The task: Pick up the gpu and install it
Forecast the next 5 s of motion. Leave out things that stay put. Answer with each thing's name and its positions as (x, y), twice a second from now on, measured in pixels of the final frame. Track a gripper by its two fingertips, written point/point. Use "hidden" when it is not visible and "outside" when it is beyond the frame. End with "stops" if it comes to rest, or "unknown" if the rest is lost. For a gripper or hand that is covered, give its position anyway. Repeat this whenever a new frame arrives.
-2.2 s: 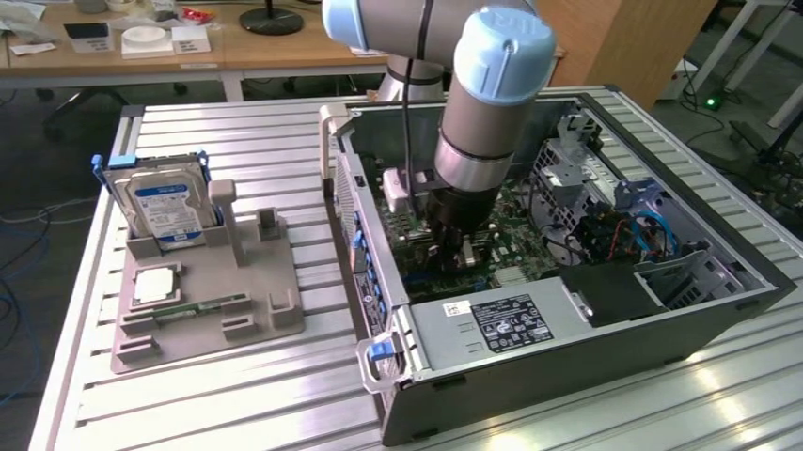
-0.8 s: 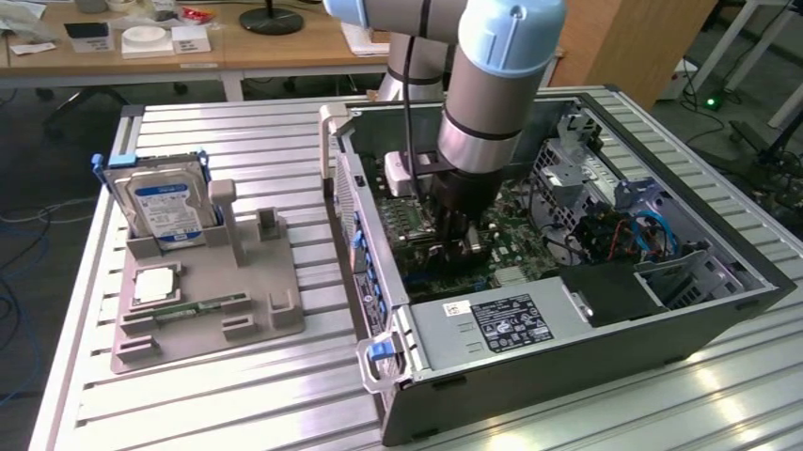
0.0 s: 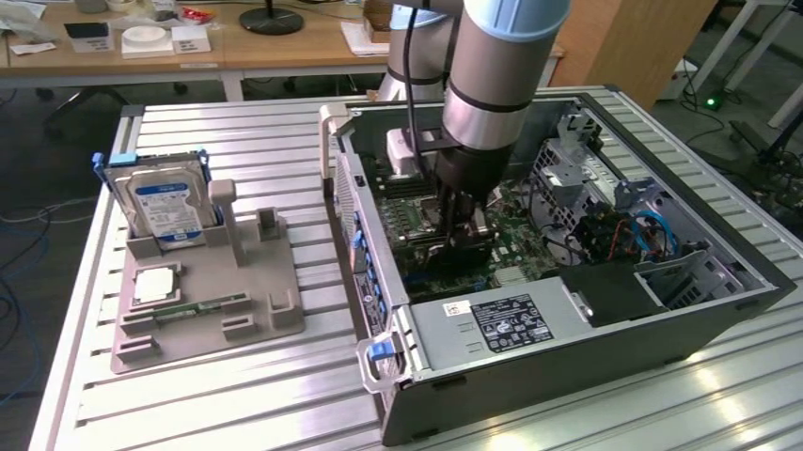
gripper: (444, 236)/(450, 251) (446, 230)/(452, 245) (447, 228)/(453, 244) (448, 232)/(452, 240) (450, 236)/(450, 236) (450, 236)/(450, 236) (450, 236)/(450, 236) (450, 236)/(450, 236) (444, 237)/(444, 237) (431, 239)/(431, 239) (421, 242)/(421, 242)

